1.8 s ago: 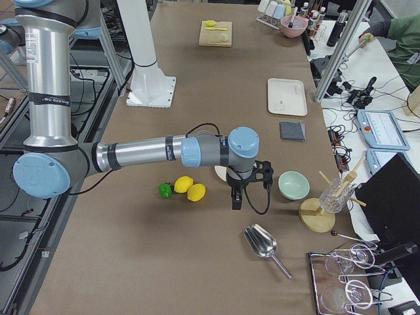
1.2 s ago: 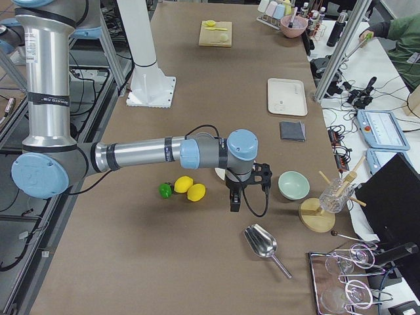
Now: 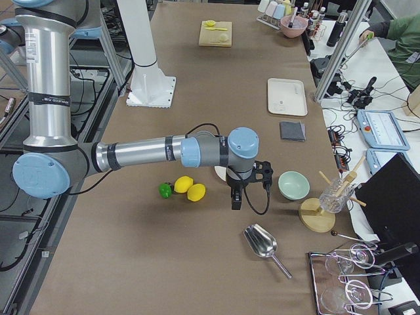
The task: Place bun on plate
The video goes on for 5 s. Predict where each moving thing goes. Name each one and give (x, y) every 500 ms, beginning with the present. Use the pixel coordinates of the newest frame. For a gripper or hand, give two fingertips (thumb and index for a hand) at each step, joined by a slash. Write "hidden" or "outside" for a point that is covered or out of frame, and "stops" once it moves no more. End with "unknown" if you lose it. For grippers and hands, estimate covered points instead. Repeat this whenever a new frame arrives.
robot's right gripper: (235, 184)/(235, 206) (235, 184)/(235, 206) (235, 184)/(235, 206) (236, 183)/(236, 205) (236, 183)/(236, 205) (236, 183)/(237, 205) (237, 177)/(238, 199) (245, 158)/(247, 177) (244, 157)/(245, 174) (240, 168)/(241, 185) (237, 170)/(238, 186)

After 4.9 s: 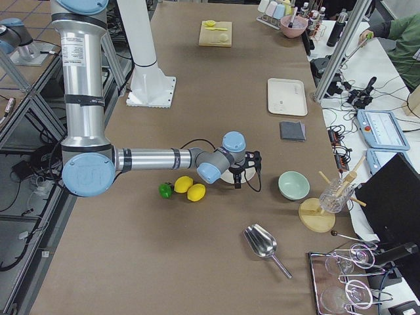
round cream plate: (235, 166) (235, 162) (235, 157) (237, 133) (238, 108) (236, 90) (229, 84) (228, 86) (226, 89) stops
robot's left gripper: outside outside outside outside outside (245, 0)/(245, 4) (244, 8)/(244, 12) (240, 15)/(240, 19) (233, 20)/(233, 24) (225, 24)/(224, 30) (225, 27)/(223, 33)
robot's right gripper: (237, 170)/(238, 186) (236, 175)/(237, 182) (238, 174)/(238, 175) (243, 152)/(243, 153) (241, 118)/(241, 119) (233, 99)/(233, 100) (226, 96)/(226, 96) (224, 98)/(223, 99) (223, 95)/(222, 101) (229, 88)/(227, 101) (234, 88)/(231, 102)

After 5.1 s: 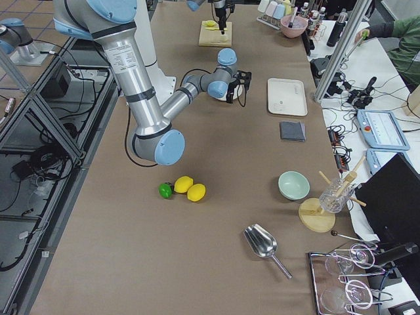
small pale bun: (224, 37) (224, 37) (224, 37) (224, 37) (224, 37) (224, 37) (231, 35) (239, 33) (235, 48) (231, 66) (226, 84)
human hand: (362, 37)/(356, 41) (362, 36)/(356, 41) (362, 34)/(357, 38) (362, 30)/(357, 33) (382, 15)/(383, 16) (402, 1)/(408, 1) (406, 4)/(412, 2) stops
robot's left gripper: (225, 28)/(223, 34) (226, 31)/(224, 37) (225, 33)/(223, 38) (225, 34)/(223, 38) (224, 35)/(223, 38) (224, 36)/(223, 37) (226, 32)/(225, 34) (237, 31)/(237, 33) (240, 44)/(240, 46) (231, 68)/(231, 70) (225, 84)/(225, 86)
robot's right gripper: (234, 89)/(231, 103) (236, 89)/(233, 103) (238, 93)/(235, 107) (242, 111)/(242, 125) (243, 126)/(245, 142) (242, 144)/(244, 162) (236, 168)/(241, 189) (226, 191)/(230, 214) (223, 197)/(225, 220) stops

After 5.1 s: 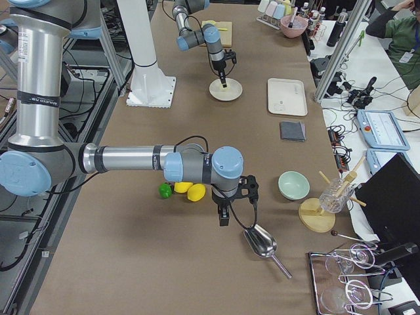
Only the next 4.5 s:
robot's left gripper: (225, 85)/(225, 87) (223, 87)/(224, 90) (225, 79)/(226, 86) (246, 47)/(245, 55) (263, 7)/(262, 16) outside outside outside stops
robot's right gripper: (221, 198)/(223, 221) (222, 197)/(224, 220) (223, 196)/(225, 219) (223, 196)/(226, 219) (221, 197)/(223, 220) (224, 195)/(226, 218) (226, 191)/(228, 214) stops

